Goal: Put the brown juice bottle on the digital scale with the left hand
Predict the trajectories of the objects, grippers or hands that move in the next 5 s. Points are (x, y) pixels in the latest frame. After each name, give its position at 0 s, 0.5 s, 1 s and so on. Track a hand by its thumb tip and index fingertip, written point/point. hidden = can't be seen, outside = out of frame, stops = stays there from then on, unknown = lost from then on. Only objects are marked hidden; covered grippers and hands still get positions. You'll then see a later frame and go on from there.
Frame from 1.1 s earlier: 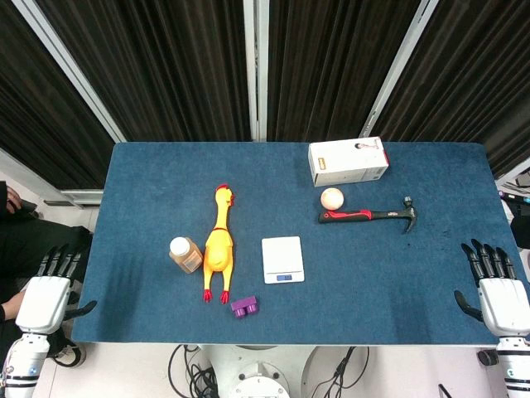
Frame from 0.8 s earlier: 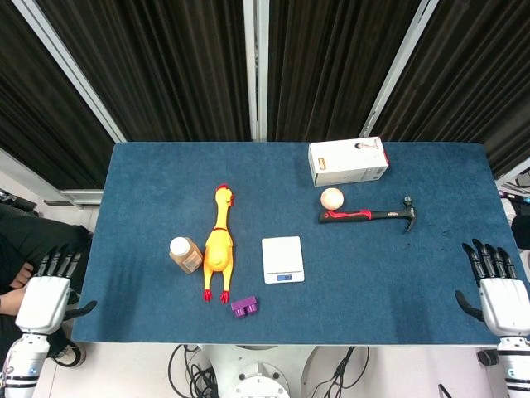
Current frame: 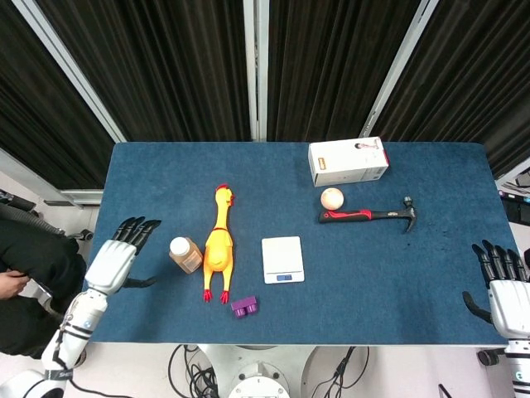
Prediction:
brown juice bottle: (185, 254) (185, 254) (185, 254) (186, 255) (187, 253) (209, 236) (251, 236) (271, 238) (275, 244) stops
left robot hand: (158, 279)/(160, 221) (181, 278)/(188, 221) (185, 272)/(193, 225) (186, 270)/(190, 237) (189, 267)/(192, 235) (208, 251)/(214, 217) (250, 250)/(260, 216) (270, 251)/(279, 218) (273, 257)/(283, 225) (277, 259)/(287, 226) (276, 260)/(294, 216)
right robot hand: (465, 293)/(474, 245) (469, 293)/(479, 245) (470, 292)/(480, 245) (470, 293)/(479, 245) (473, 291)/(484, 243) (477, 289)/(491, 242) (481, 289)/(495, 241) stops

